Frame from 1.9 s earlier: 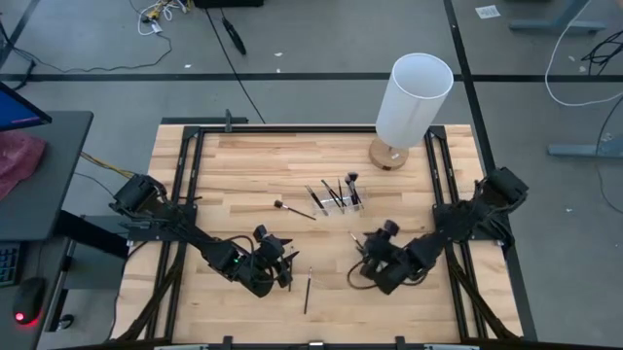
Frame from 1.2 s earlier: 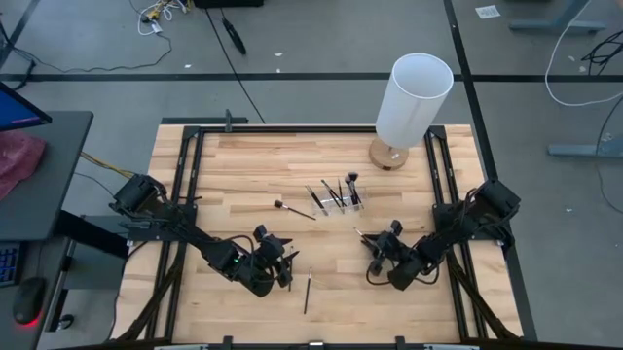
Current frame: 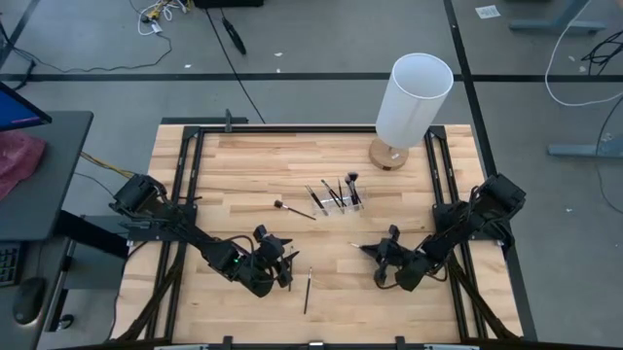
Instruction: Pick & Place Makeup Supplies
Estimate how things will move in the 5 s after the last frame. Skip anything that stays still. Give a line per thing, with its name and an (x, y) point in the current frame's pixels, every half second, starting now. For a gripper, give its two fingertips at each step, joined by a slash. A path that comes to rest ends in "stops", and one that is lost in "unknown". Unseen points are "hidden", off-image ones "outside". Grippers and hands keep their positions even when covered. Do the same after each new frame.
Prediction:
slim light-tipped makeup brush: (371, 250) (358, 276) (360, 280) (358, 278) (357, 278) (357, 278) (342, 265) (318, 226) (315, 198) stops
robot's left gripper: (293, 240)/(299, 251) (298, 248)/(302, 261) (329, 265)/(329, 280) (345, 264)/(342, 286) (347, 274)/(345, 290) (346, 281)/(346, 283) (340, 278)/(340, 279) (322, 217)/(323, 218) (316, 194)/(317, 195) (312, 194)/(312, 195) (310, 193)/(311, 195)
robot's right gripper: (362, 248)/(362, 248) (352, 276)/(352, 276) (353, 283)/(353, 282) (350, 281)/(350, 280) (350, 281)/(349, 280) (349, 281)/(349, 280) (353, 278)/(351, 272) (362, 257)/(362, 251) (357, 261)/(357, 255) stops

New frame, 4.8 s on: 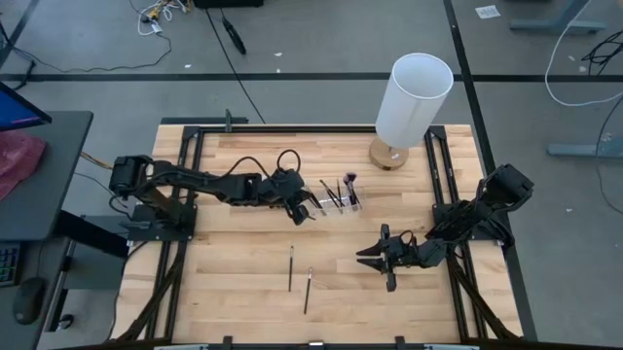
robot's left gripper: (310, 194)/(310, 195) (310, 191)/(311, 193) (307, 183)/(311, 188) (306, 171)/(311, 178) (279, 194)/(284, 201) (266, 250)/(270, 257) (270, 247)/(274, 255) (282, 252)/(287, 268) (289, 253)/(298, 267) (286, 253)/(296, 264) (269, 249)/(275, 256)

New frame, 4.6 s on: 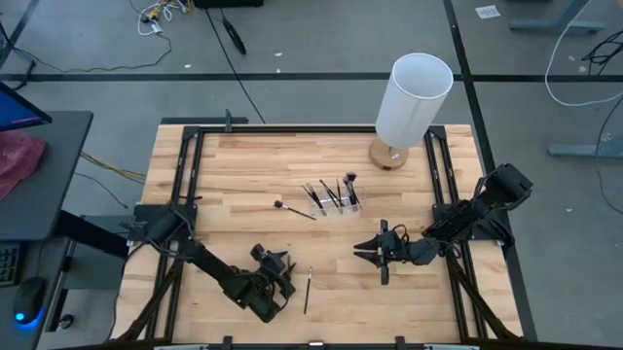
slim dark-tipped makeup brush: (289, 270) (284, 267) (279, 263) (274, 260) (274, 260) (274, 260) (274, 259) (273, 259) (274, 259) (282, 263) (296, 264)
robot's left gripper: (284, 252)/(292, 262) (268, 249)/(275, 257) (272, 254)/(274, 257) (275, 254)/(279, 258) (275, 251)/(279, 257) (279, 248)/(284, 256) (278, 248)/(281, 252) (278, 249)/(278, 250) (281, 254)/(282, 255) (292, 259)/(292, 260) (306, 260)/(307, 261)

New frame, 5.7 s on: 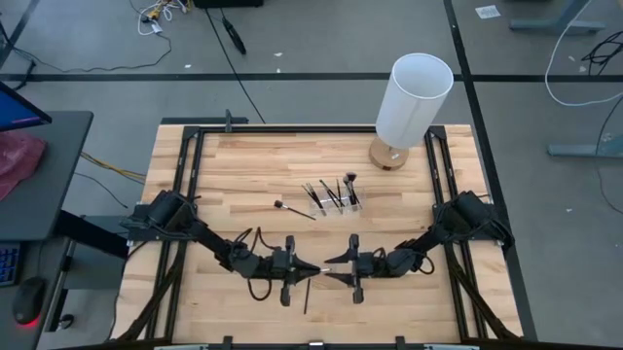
slim dark-tipped makeup brush: (309, 270) (309, 270) (310, 267) (333, 237) (356, 207) (361, 195) (357, 192) stops
robot's left gripper: (321, 269)/(321, 271) (321, 269)/(321, 271) (321, 265)/(321, 268) (320, 258)/(321, 272) (317, 258)/(319, 271) (317, 258)/(319, 271) (317, 258)/(319, 271) (317, 258)/(319, 271) (317, 258)/(319, 271) (316, 258)/(318, 271) (288, 236)/(293, 248)
robot's right gripper: (325, 274)/(325, 263) (322, 277)/(321, 269) (323, 270)/(323, 268) (345, 244)/(345, 243) (362, 206)/(362, 206) (366, 187)/(366, 187) (358, 191)/(358, 190) (354, 189)/(356, 187) (352, 188)/(356, 181) (344, 230)/(345, 222) (357, 253)/(358, 246)

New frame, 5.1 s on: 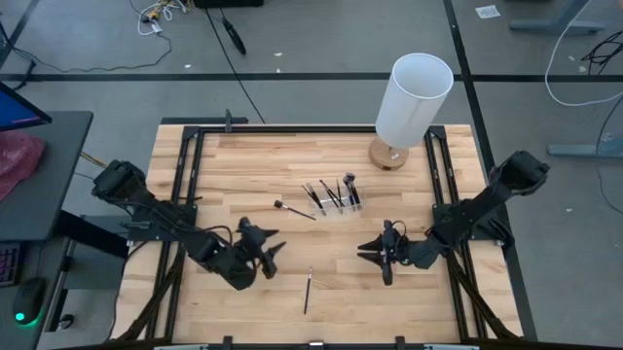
fine pointed makeup brush: (308, 291) (308, 291) (308, 291) (308, 291) (290, 288) (289, 288) (287, 288) (287, 288) (287, 288) (279, 287) (279, 287)
robot's left gripper: (281, 231)/(287, 242) (271, 231)/(279, 241) (302, 263)/(311, 278) (307, 275)/(316, 290) (285, 273)/(295, 286) (286, 279)/(292, 293) (289, 289)/(295, 302) (290, 275)/(298, 286) (284, 276)/(293, 285) (283, 277)/(286, 280) (285, 281)/(287, 283)
robot's right gripper: (357, 254)/(358, 248) (352, 263)/(352, 257) (351, 263)/(352, 257) (352, 266)/(353, 260) (357, 289)/(356, 283) stops

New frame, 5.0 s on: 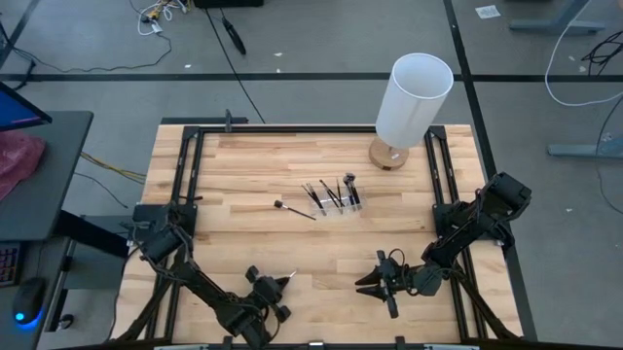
fine pointed makeup brush: (279, 287) (278, 287) (283, 279) (284, 278) (285, 278) (285, 278) (286, 278) (286, 277) (286, 277) (296, 283) (305, 289)
robot's left gripper: (285, 281)/(287, 283) (283, 275)/(290, 284) (280, 277)/(284, 283) (283, 277)/(286, 283) (287, 269)/(292, 276) (288, 265)/(293, 271) (289, 266)/(290, 267) (289, 271)/(289, 272) (293, 270)/(294, 271) (312, 280)/(313, 281) (320, 287)/(320, 288)
robot's right gripper: (357, 291)/(356, 285) (357, 291)/(356, 285) (357, 291)/(356, 285) (357, 291)/(356, 285) (357, 291)/(356, 285) (357, 291)/(356, 285) (357, 291)/(356, 285) (357, 291)/(356, 285) (357, 291)/(356, 285) (334, 301)/(334, 294) (332, 299)/(331, 287)

